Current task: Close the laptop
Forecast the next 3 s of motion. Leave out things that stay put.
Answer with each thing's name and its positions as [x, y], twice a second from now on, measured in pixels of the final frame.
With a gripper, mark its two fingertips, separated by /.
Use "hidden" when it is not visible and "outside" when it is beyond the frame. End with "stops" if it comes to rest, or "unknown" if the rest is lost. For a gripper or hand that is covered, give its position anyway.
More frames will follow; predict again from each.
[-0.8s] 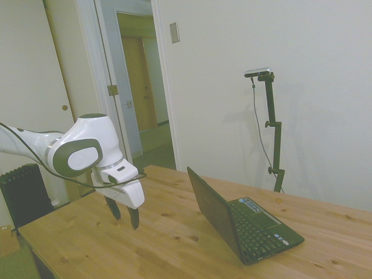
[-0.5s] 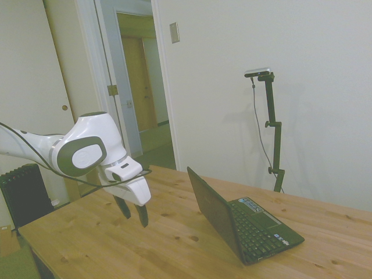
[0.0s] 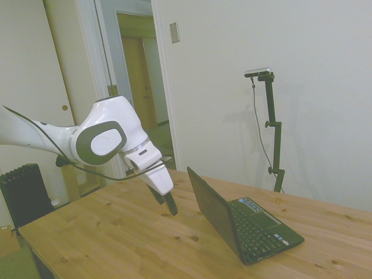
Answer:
black laptop: [239, 223] [239, 223] [239, 223] [240, 223] [243, 222] [248, 221] [251, 220]
gripper: [172, 211]/[161, 202] [193, 202]/[182, 191] [199, 199]/[190, 189] [201, 194]/[197, 190] [214, 191]/[213, 191] [246, 195]/[246, 195] [269, 218]/[269, 218]

